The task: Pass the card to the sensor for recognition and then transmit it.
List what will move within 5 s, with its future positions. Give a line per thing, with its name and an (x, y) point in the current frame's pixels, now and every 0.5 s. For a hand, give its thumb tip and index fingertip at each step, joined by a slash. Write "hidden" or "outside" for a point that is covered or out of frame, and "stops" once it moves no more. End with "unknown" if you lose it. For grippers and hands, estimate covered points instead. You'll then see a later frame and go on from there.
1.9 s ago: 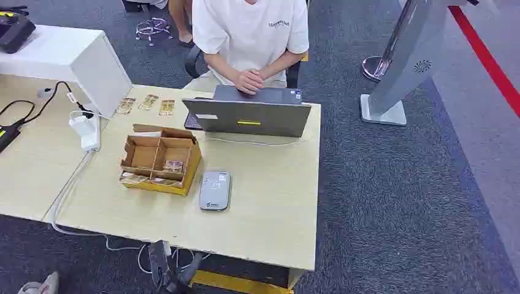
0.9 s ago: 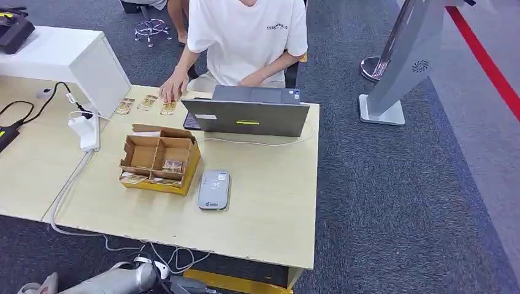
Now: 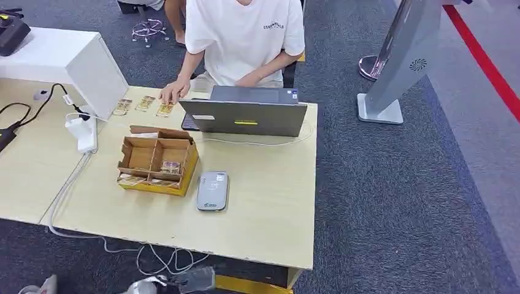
gold printed card: (165, 110) (166, 106) (165, 106) (167, 111) (167, 110) (167, 110) (167, 110) (167, 110) (175, 103) (174, 95) (156, 89)
grey five-fingered robot hand: (203, 291)/(213, 271) (216, 235)/(181, 233) (189, 227)/(153, 230) (191, 263)/(177, 250) outside outside outside outside outside (112, 267)/(94, 287) outside
human hand on the left: (175, 102)/(166, 104) (176, 99)/(167, 102) (175, 99)/(167, 101) (177, 103)/(169, 106) (176, 102)/(168, 105) (176, 102)/(168, 105) (176, 102)/(168, 105) (177, 101)/(170, 104) (182, 95)/(176, 97) (178, 88)/(174, 91) (162, 83)/(161, 88)

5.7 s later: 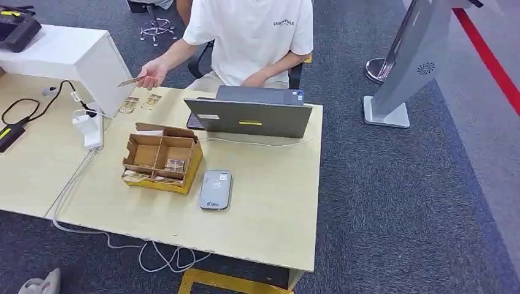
gold printed card: (132, 81) (141, 88) (151, 96) (159, 102) hidden (184, 115) (200, 154) (202, 167) (209, 176) (200, 149) (180, 102)
grey five-fingered robot hand: outside outside outside (157, 112)/(155, 88) (168, 109)/(166, 97) (183, 118)/(182, 106) (202, 156)/(206, 144) (202, 169)/(206, 157) (208, 179)/(213, 166) (198, 152)/(201, 139) (177, 106)/(179, 89)
human hand on the left: (139, 76)/(143, 84) (144, 83)/(151, 90) (150, 90)/(159, 96) (156, 95)/(166, 101) (164, 90)/(171, 99) (182, 91)/(177, 96) (184, 93)/(178, 103) (184, 93)/(180, 105) (182, 94)/(178, 105) (168, 91)/(167, 100) (153, 86)/(154, 94)

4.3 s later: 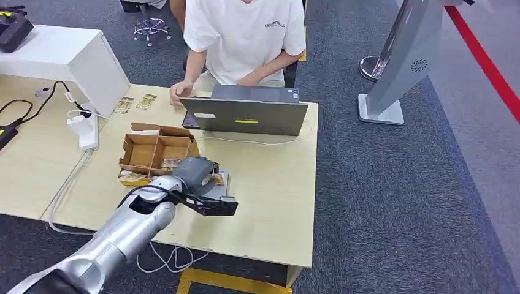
gold printed card: (213, 179) (180, 102) hidden hidden hidden hidden (161, 105) stops
grey five-fingered robot hand: (212, 183)/(217, 168) (177, 106)/(178, 94) (177, 106)/(181, 81) (177, 106)/(183, 68) (176, 115)/(184, 67) (171, 157)/(179, 111) (167, 200)/(175, 155) (134, 197)/(138, 154) (141, 198)/(145, 158) (166, 192)/(172, 153) (160, 194)/(165, 154)
human hand on the left: (180, 94)/(176, 104) (150, 85)/(152, 93) (157, 87)/(156, 94) (163, 89)/(160, 95) (169, 92)/(165, 96) (176, 95)/(172, 102) (182, 97)/(179, 108) stops

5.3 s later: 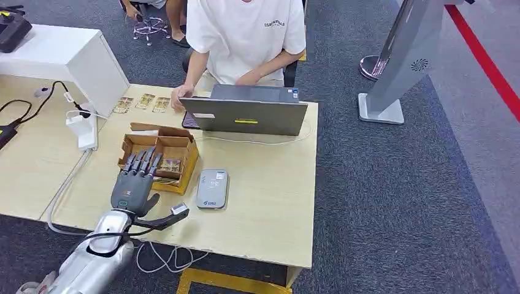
gold printed card: hidden hidden hidden hidden hidden (154, 177) (161, 175) (173, 171) (180, 152) (162, 121) (153, 102)
grey five-fingered robot hand: (157, 195)/(160, 154) (158, 193)/(161, 153) (158, 192)/(162, 151) (159, 190)/(163, 149) (156, 182)/(159, 162) (153, 179)/(156, 171) (157, 176)/(160, 166) (165, 169)/(167, 158) (167, 149)/(170, 138) (152, 119)/(155, 108) (133, 104)/(135, 82)
human hand on the left: (182, 97)/(179, 109) (182, 97)/(179, 108) (181, 97)/(178, 108) (181, 97)/(178, 107) (181, 97)/(178, 107) (181, 97)/(178, 107) (181, 96)/(177, 107) (180, 96)/(176, 106) (159, 94)/(170, 115) (161, 99)/(169, 119) (159, 95)/(162, 110)

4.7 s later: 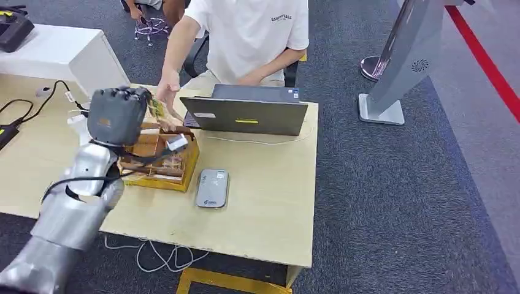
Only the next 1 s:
gold printed card: (154, 109) (153, 97) (151, 85)
grey five-fingered robot hand: (145, 107)/(149, 96) (125, 102)/(127, 73) (106, 97)/(104, 49)
human hand on the left: (162, 101)/(168, 121) (158, 91)/(158, 103) (154, 81)/(148, 86)

